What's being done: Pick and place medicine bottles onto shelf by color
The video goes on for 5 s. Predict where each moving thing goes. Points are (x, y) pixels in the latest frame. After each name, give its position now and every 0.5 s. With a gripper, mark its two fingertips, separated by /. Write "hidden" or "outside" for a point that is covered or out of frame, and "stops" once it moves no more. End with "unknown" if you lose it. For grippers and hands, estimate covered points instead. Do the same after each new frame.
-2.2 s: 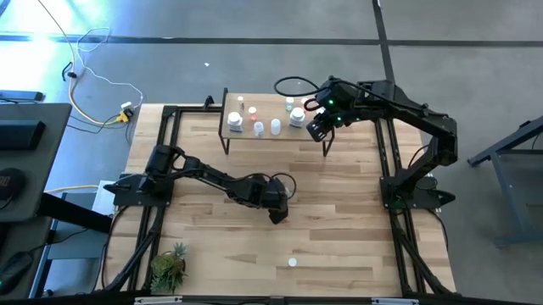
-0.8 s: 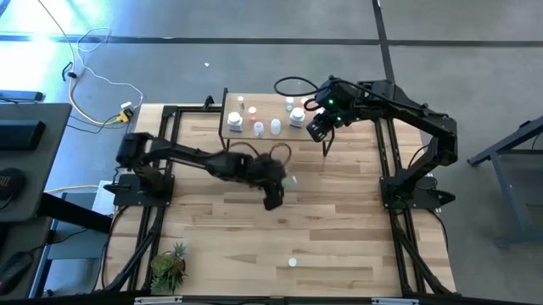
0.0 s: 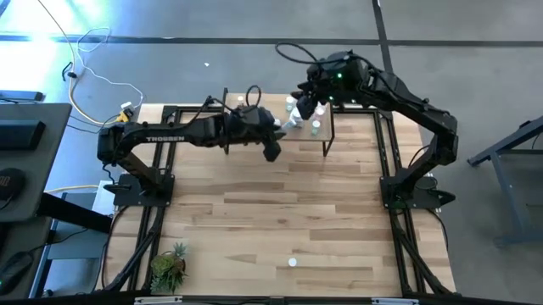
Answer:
green medicine bottle with white cap: (288, 125) (286, 97) (278, 76) (275, 74) stops
robot's left gripper: (282, 130)/(285, 134) (282, 102)/(285, 106) (276, 81)/(279, 84) (273, 77)/(277, 81) (271, 74)/(275, 78) (271, 73)/(275, 77) (271, 73)/(275, 77) (271, 73)/(275, 77) (271, 73)/(275, 77) (268, 74)/(276, 81) (257, 72)/(268, 81)
robot's right gripper: (292, 95)/(298, 88) (290, 72)/(296, 64) (286, 51)/(289, 40) (273, 62)/(276, 54) (274, 63)/(278, 56) (273, 63)/(277, 57) (272, 64)/(276, 60) (271, 67)/(274, 64) (271, 67)/(274, 64) (273, 65)/(276, 63) (276, 60)/(279, 57)

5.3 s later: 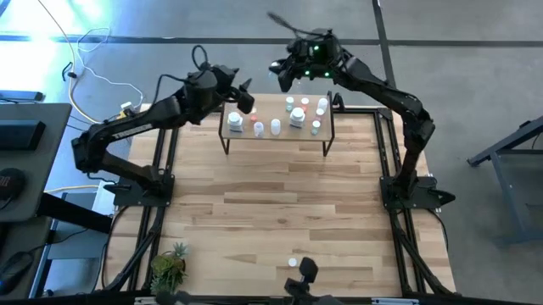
green medicine bottle with white cap: (274, 70) (268, 87) (264, 98) (262, 97) (260, 96) (260, 97) stops
robot's left gripper: (239, 70)/(251, 78) (223, 70)/(235, 79) (223, 71)/(235, 79) (223, 71)/(235, 79) (223, 72)/(235, 80) (223, 73)/(235, 81) (223, 73)/(235, 81) (223, 73)/(235, 81) (223, 73)/(235, 81) (223, 81)/(234, 90) (223, 108)/(233, 117)
robot's right gripper: (270, 67)/(273, 64) (260, 90)/(262, 86) (262, 99)/(264, 95) (259, 99)/(262, 95) (255, 93)/(258, 89) (256, 97)/(259, 93) (258, 99)/(261, 95) (257, 100)/(263, 94) (256, 93)/(261, 87) (261, 89)/(266, 82) (262, 108)/(266, 101)

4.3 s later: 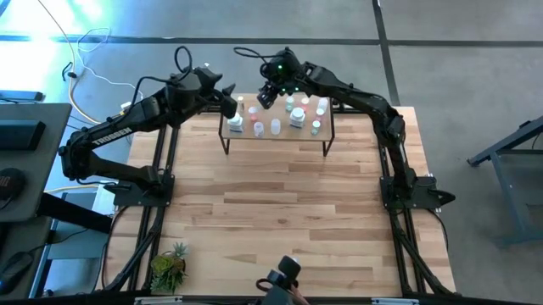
robot's left gripper: (222, 76)/(234, 84) (226, 96)/(236, 106) (221, 120)/(231, 130) (231, 157)/(237, 169) (248, 187)/(249, 201) (244, 198)/(244, 213) (237, 194)/(236, 209) stops
robot's right gripper: (259, 90)/(265, 84) (262, 98)/(267, 91) (263, 112)/(267, 104) (276, 119)/(280, 111) (277, 153)/(281, 142) (281, 179)/(285, 168) (291, 193)/(295, 182) (298, 210)/(302, 199) (300, 232)/(303, 222) (299, 244)/(301, 233) (296, 259)/(295, 248)

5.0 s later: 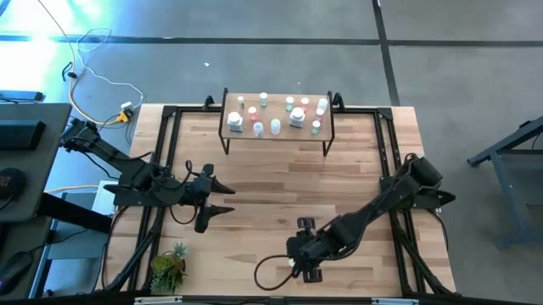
yellow medicine bottle with white cap: hidden hidden hidden hidden hidden hidden (274, 183) (278, 132) (283, 94) (282, 83) (287, 83)
robot's left gripper: (235, 194)/(235, 209) (235, 194)/(235, 209) (235, 194)/(235, 209) (235, 194)/(235, 209) (234, 186)/(234, 201) (229, 166)/(230, 180) (227, 144)/(232, 157) (225, 131)/(231, 143) (220, 120)/(228, 130) stops
robot's right gripper: (296, 259)/(295, 248) (294, 266)/(292, 255) (292, 269)/(290, 258) (292, 266)/(291, 260) (289, 262)/(288, 255) (278, 234)/(279, 228) (273, 187)/(274, 182) (272, 135)/(274, 129) (282, 99)/(284, 94) (286, 75)/(289, 70) (281, 97)/(283, 92)

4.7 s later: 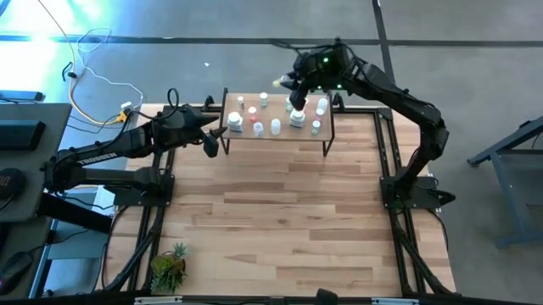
yellow medicine bottle with white cap: (281, 82) (291, 84) (302, 86) (311, 87) hidden hidden hidden hidden hidden hidden hidden
robot's right gripper: (282, 82)/(284, 77) (283, 103)/(285, 98) (296, 97)/(299, 92) (308, 83)/(311, 78) (314, 76)/(318, 73) (312, 91)/(316, 88) (311, 94)/(315, 91) (312, 95)/(316, 92) stops

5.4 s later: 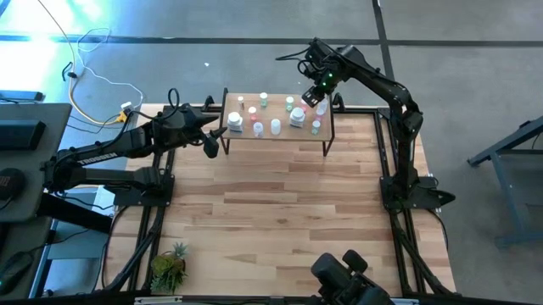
robot's left gripper: (219, 118)/(227, 128) (219, 118)/(227, 127) (219, 118)/(227, 128) (224, 125)/(230, 135) (223, 139)/(226, 150) (215, 154)/(216, 165) (213, 161)/(213, 172) stops
robot's right gripper: (314, 99)/(319, 94) (313, 99)/(319, 93) (315, 94)/(321, 89) (316, 84)/(323, 78) (313, 76)/(321, 71) (295, 95)/(301, 89) (304, 101)/(310, 95) (344, 110)/(351, 103) (343, 149)/(347, 141) (340, 169)/(342, 162) (340, 172)/(341, 165)

